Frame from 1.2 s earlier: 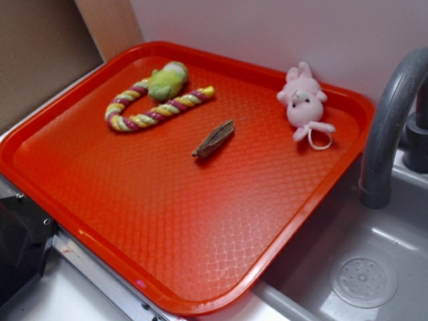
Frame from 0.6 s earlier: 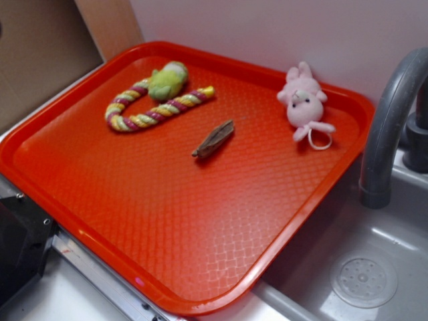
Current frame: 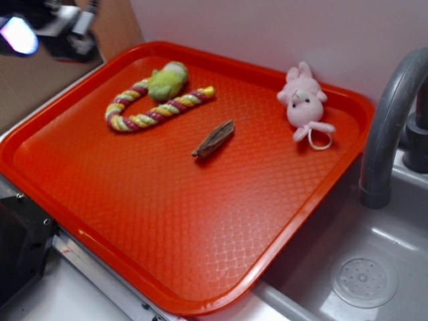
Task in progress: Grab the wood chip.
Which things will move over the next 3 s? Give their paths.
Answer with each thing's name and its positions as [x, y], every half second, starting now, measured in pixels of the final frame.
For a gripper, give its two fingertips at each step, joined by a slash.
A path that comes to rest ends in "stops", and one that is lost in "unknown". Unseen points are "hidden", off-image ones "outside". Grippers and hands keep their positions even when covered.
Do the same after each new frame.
brown wood chip: [214, 139] [214, 139] [214, 139] [215, 140] [220, 142] [203, 149] [142, 126]
black robot gripper: [25, 48]/[64, 55] [123, 88]/[160, 98] [163, 123]/[196, 136] [191, 149]/[218, 163] [203, 151]/[216, 161] [186, 157]/[201, 168] [128, 132]/[140, 142]

